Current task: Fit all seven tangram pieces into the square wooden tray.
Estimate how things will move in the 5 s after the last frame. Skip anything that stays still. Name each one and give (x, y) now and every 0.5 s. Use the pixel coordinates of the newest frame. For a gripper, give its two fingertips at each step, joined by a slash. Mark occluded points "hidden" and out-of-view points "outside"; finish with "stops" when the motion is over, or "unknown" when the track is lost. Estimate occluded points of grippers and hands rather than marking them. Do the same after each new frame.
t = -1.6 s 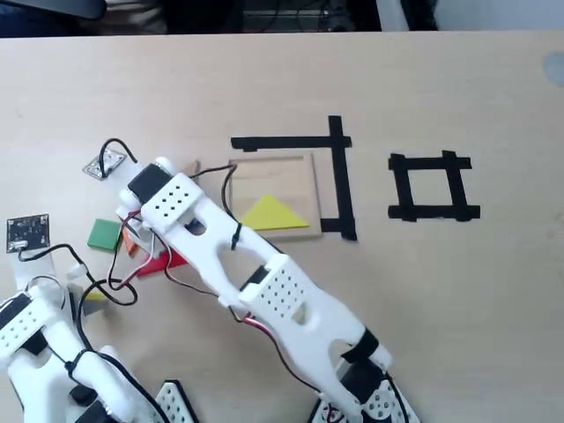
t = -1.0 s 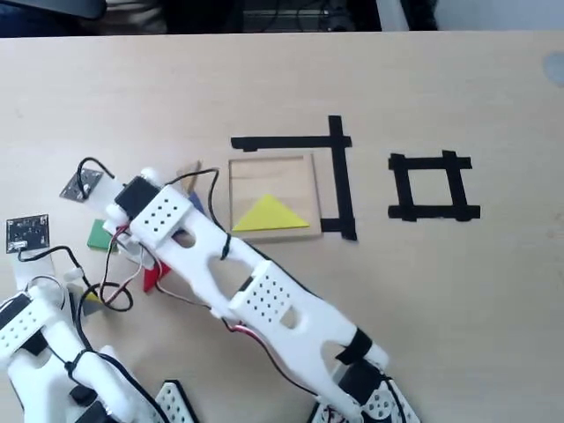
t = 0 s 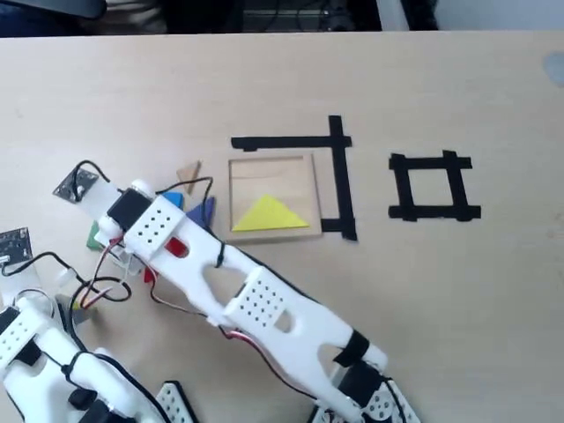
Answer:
large red triangle: (166, 253) (176, 255) (182, 259) (180, 273) (185, 277) (187, 275) (188, 274) (187, 273) (180, 272) (173, 271) (163, 268)
orange parallelogram: hidden hidden hidden hidden (131, 236) hidden hidden hidden hidden hidden (133, 223)
left gripper: (76, 326)/(92, 310) (76, 325)/(94, 308) (76, 324)/(95, 306) (76, 324)/(95, 306) (78, 323)/(99, 303) (110, 302)/(138, 289) (143, 281)/(177, 274) (161, 270)/(200, 266) (155, 274)/(198, 266) (149, 278)/(197, 267) (125, 270)/(174, 263)
right gripper: (148, 267)/(171, 240) (157, 261)/(179, 236) (164, 256)/(186, 233) (161, 259)/(183, 236) (169, 238)/(189, 217) (228, 239)/(247, 221) (287, 239)/(305, 225) (321, 242)/(339, 230) (316, 248)/(334, 236) (311, 254)/(330, 242) (310, 256)/(330, 243)

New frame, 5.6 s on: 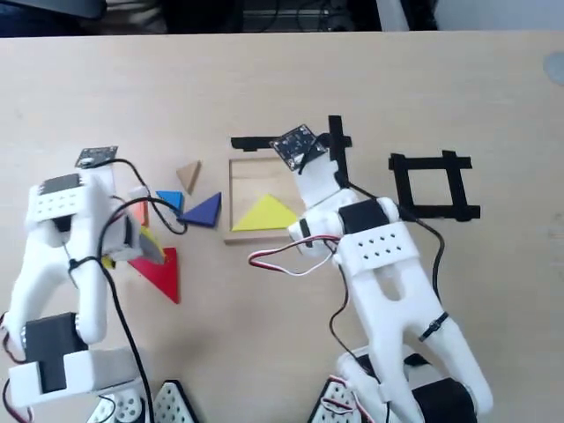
orange parallelogram: (133, 223) (133, 223) (133, 223) (133, 223) (133, 221) (134, 218) (134, 216) (135, 214) (136, 212) stops
left gripper: (112, 268)/(165, 263) (130, 273)/(181, 265) (121, 274)/(170, 263) (107, 278)/(118, 274) (121, 273)/(132, 270) (145, 252)/(156, 249) (163, 238)/(177, 236) (161, 256)/(184, 253) (159, 275)/(191, 271) (155, 281)/(196, 283) (149, 279)/(196, 286)

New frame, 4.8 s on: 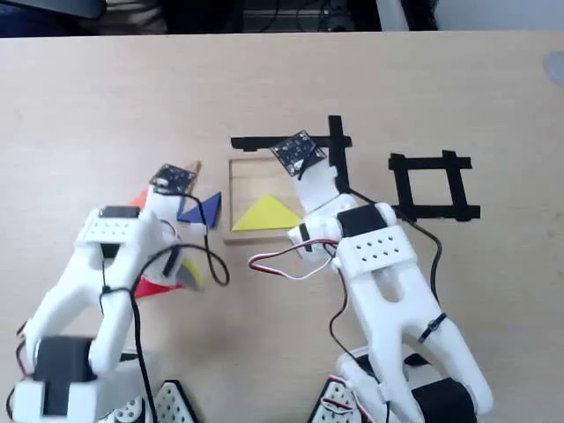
large red triangle: (166, 271) (164, 269) (162, 266) (163, 266) (163, 266) (156, 272) (149, 278) (144, 281) (144, 281) (144, 288) (144, 291)
left gripper: (152, 284)/(198, 289) (145, 273)/(193, 283) (138, 263)/(188, 278) (141, 263)/(190, 277) (143, 264)/(193, 280) (142, 266)/(186, 277) (141, 267)/(179, 274) (134, 269)/(172, 276) (118, 271)/(164, 286) (116, 282)/(157, 303) (111, 284)/(151, 305)

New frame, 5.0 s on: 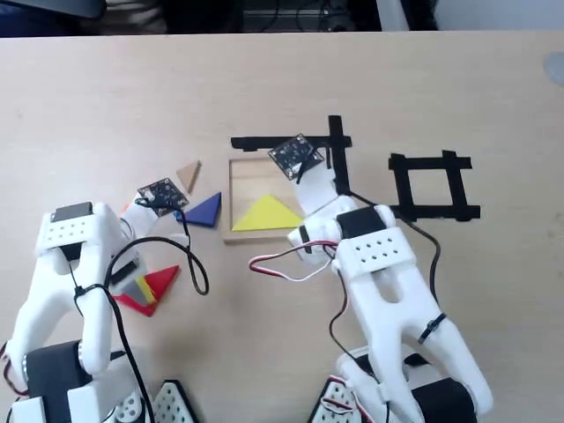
large red triangle: (144, 291) (146, 293) (146, 293) (146, 293) (146, 291) (145, 288) (144, 284) (144, 284) (144, 280) (152, 263) (166, 247)
left gripper: (111, 284)/(151, 305) (115, 289)/(151, 317) (114, 279)/(148, 305) (113, 268)/(146, 292) (85, 272)/(111, 288) (50, 278)/(69, 286) (16, 285)/(26, 284) outside outside outside outside
right gripper: (310, 263)/(330, 250) (310, 263)/(330, 250) (310, 263)/(330, 250) (310, 263)/(330, 250) (278, 268)/(295, 254) (237, 275)/(252, 258) (197, 282)/(210, 262) (163, 293)/(173, 267) (142, 293)/(151, 266) (147, 271)/(160, 248) (161, 244)/(177, 224)

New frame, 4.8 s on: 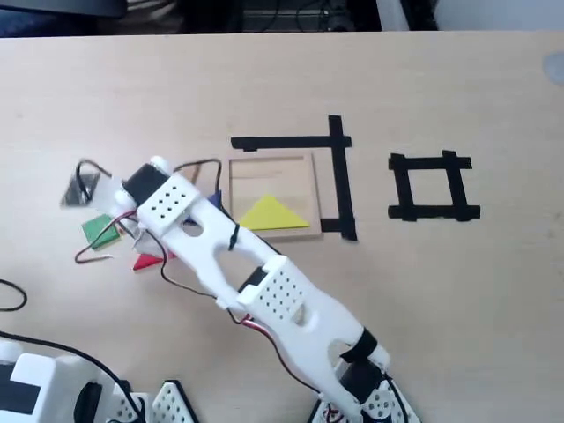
large red triangle: (166, 248) (166, 246) (164, 249) (162, 251) (170, 257) (170, 265) stops
dark blue triangle: (206, 211) (206, 211) (209, 208) (201, 186) (201, 186) (201, 186) hidden hidden hidden hidden (201, 186)
left gripper: outside outside outside outside outside outside outside outside (37, 298)/(47, 291) (84, 280)/(96, 276) (130, 262)/(145, 262)
right gripper: (160, 251)/(175, 229) (162, 234)/(181, 217) (159, 242)/(188, 222) (156, 245)/(192, 220) (166, 235)/(196, 218) (167, 234)/(196, 217) (169, 236)/(196, 219) (172, 238)/(196, 220) (175, 240)/(196, 222) (245, 227)/(265, 215) (316, 214)/(335, 207)

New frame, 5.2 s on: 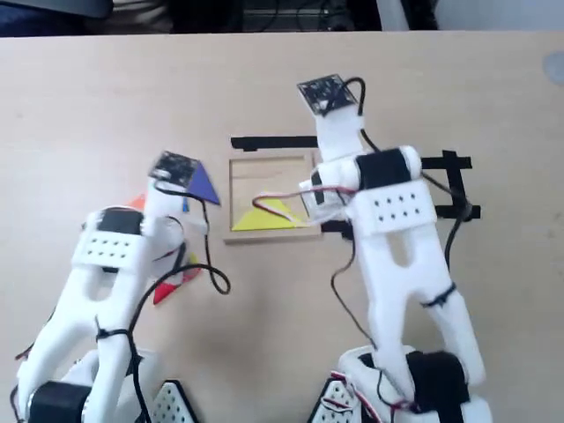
left gripper: (167, 273)/(195, 271) (162, 275)/(211, 277) (151, 271)/(201, 277) (146, 272)/(211, 273) (152, 272)/(213, 271) (157, 272)/(214, 268) (161, 272)/(217, 268) (164, 273)/(221, 269) (164, 273)/(219, 270) (162, 272)/(214, 272) (161, 270)/(211, 271)
right gripper: (323, 227)/(342, 220) (317, 257)/(337, 249) (316, 261)/(336, 253) stops

